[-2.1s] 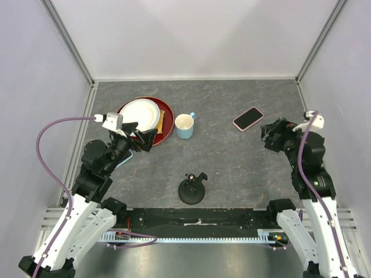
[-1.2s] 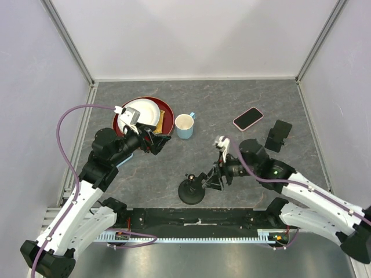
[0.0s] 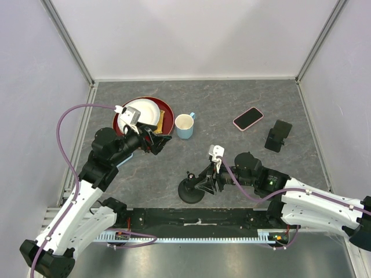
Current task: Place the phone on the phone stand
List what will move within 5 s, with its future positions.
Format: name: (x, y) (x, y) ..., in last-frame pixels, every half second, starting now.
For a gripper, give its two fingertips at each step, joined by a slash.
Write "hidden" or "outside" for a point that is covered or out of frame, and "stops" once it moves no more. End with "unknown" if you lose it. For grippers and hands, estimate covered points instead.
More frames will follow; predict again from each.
phone in light blue case: (115, 159) (115, 159) (115, 159) (115, 159) (115, 159) (115, 159) (115, 159) (115, 159) (120, 162) (127, 166) (138, 170)
black round-base phone stand: (191, 188) (196, 181) (202, 168) (200, 164) (199, 161) stops
robot's left gripper: (158, 127)/(171, 135) (158, 127)/(171, 135) (159, 127)/(172, 135) (160, 127)/(172, 136) (160, 128)/(172, 136) (143, 124)/(159, 126) (107, 139)/(122, 128) (101, 151)/(107, 135) (108, 153)/(111, 137) (120, 159)/(122, 148) (137, 168)/(141, 158)
robot's right gripper: (195, 186)/(199, 176) (197, 176)/(199, 173) (208, 160)/(211, 158) (204, 153)/(207, 150) (197, 156)/(211, 143) (230, 141)/(247, 145) (227, 154)/(245, 157) (221, 158)/(236, 156) (221, 154)/(236, 151) stops

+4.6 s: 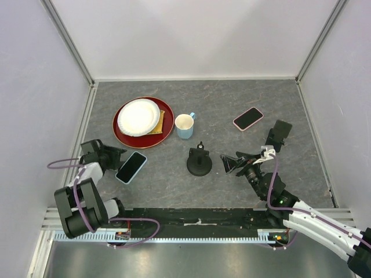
phone in light blue case: (131, 167) (141, 171) (149, 173) (151, 173) (154, 172) (155, 172) (155, 172) (156, 170) (153, 160) (153, 136) (161, 125)
robot's left gripper: (124, 162)/(126, 151) (136, 172)/(141, 160) (129, 170)/(137, 153) (136, 182)/(148, 167) (148, 180)/(163, 170) (148, 176)/(164, 169) (149, 176)/(163, 170) (150, 178)/(164, 171) (149, 164)/(161, 157) (145, 138)/(158, 137) (158, 124)/(171, 128)
robot's right gripper: (221, 155)/(235, 152) (221, 155)/(236, 152) (221, 155)/(236, 153) (223, 154)/(237, 151) (223, 154)/(238, 151) (224, 154)/(239, 152) (227, 159)/(243, 160) (227, 159)/(245, 159) (221, 148)/(240, 147) (199, 145)/(217, 139) (171, 117)/(190, 113)

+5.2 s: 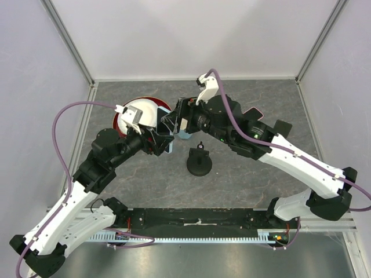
phone in light blue case: (165, 130) (166, 134) (171, 138) (193, 152) (196, 164) (194, 159) (194, 159) (194, 160) (194, 162) (194, 163) (190, 154)
robot's left gripper: (160, 129)/(173, 136) (161, 132)/(173, 141) (165, 136)/(177, 145) (178, 146)/(181, 162) (189, 158)/(186, 173) (189, 166)/(189, 166) (189, 167)/(189, 168) (190, 167)/(190, 168) (190, 170)/(190, 171) (191, 170)/(191, 171) (185, 159)/(185, 160)
robot's right gripper: (164, 117)/(183, 113) (164, 123)/(173, 121) (173, 127)/(174, 126) (196, 144)/(197, 143) (199, 156)/(199, 155) (197, 151)/(198, 149) (200, 155)/(212, 142) (196, 160)/(202, 150) (196, 159)/(198, 154) (193, 161)/(198, 150) (186, 170)/(190, 158)

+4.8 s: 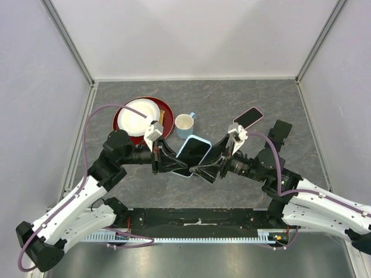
phone in light blue case: (191, 156) (187, 152) (184, 149) (185, 158) (189, 167) (193, 173) (193, 174) (191, 171) (190, 170) (190, 172) (190, 175)
robot's left gripper: (187, 163)/(187, 164) (183, 157)/(183, 158) (182, 156)/(182, 157) (182, 150)/(185, 158) (192, 155)/(193, 164) (192, 162)/(191, 169) (193, 164)/(191, 169) (190, 163)/(190, 164) (189, 159)/(189, 160) (190, 163)/(190, 166) (191, 164)/(189, 173)
robot's right gripper: (190, 167)/(197, 153) (182, 168)/(184, 160) (178, 165)/(179, 161) (181, 169)/(181, 168) (189, 184)/(189, 183) (196, 187)/(196, 186) (196, 187)/(196, 186) (195, 185)/(198, 175) (196, 183)/(202, 168) (189, 184)/(190, 183) (191, 188)/(191, 187)

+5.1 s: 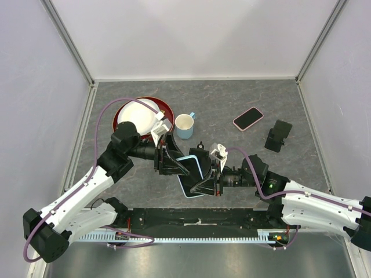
phone in light blue case: (190, 177) (188, 175) (180, 166) (175, 135) (180, 142) (187, 149) (193, 152) (193, 157) (191, 157) (193, 156) (195, 157)
robot's left gripper: (191, 165)/(189, 172) (191, 165)/(191, 166) (181, 158)/(181, 159) (167, 124)/(168, 125) (181, 131)/(182, 132) (193, 141)/(193, 142) (198, 147)/(198, 149) (193, 154)/(193, 155) (192, 154)/(192, 155) (194, 152)/(194, 153) (196, 153)/(196, 154)
robot's right gripper: (191, 188)/(191, 187) (189, 187)/(190, 183) (202, 170)/(211, 162) (204, 159)/(215, 155) (207, 156)/(212, 154) (209, 159)/(224, 152) (215, 161)/(222, 157) (208, 160)/(216, 156) (207, 156)/(213, 154) (210, 154)/(214, 152) (212, 153)/(212, 153)

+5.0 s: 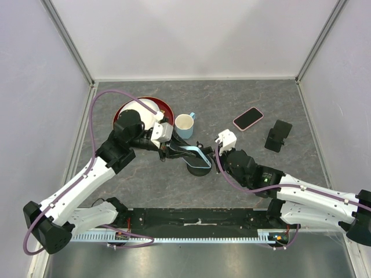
phone in light blue case: (195, 157) (201, 156) (207, 156) (205, 157) (203, 159) (202, 155) (204, 154) (196, 146) (192, 156) (184, 177) (183, 180)
black round-base phone stand: (199, 161) (199, 162) (198, 162) (197, 163) (196, 163) (196, 161) (196, 160) (189, 154) (186, 160) (185, 177) (184, 178)
robot's left gripper: (196, 152)/(196, 154) (204, 152)/(204, 153) (213, 151)/(212, 151) (210, 154)/(209, 155) (207, 155)/(207, 156) (207, 147)/(207, 148) (206, 142)/(207, 142) (196, 135)/(197, 135) (194, 151)/(195, 152) (188, 173)/(188, 175) (187, 176)/(187, 177)
robot's right gripper: (211, 153)/(211, 153) (211, 152)/(211, 152) (210, 152)/(210, 152) (209, 152)/(209, 152) (209, 152)/(209, 152) (214, 149)/(214, 149) (214, 147)/(214, 147) (214, 154)/(215, 153) (206, 160)/(214, 153) (195, 176)/(197, 161) (186, 187)/(186, 174)

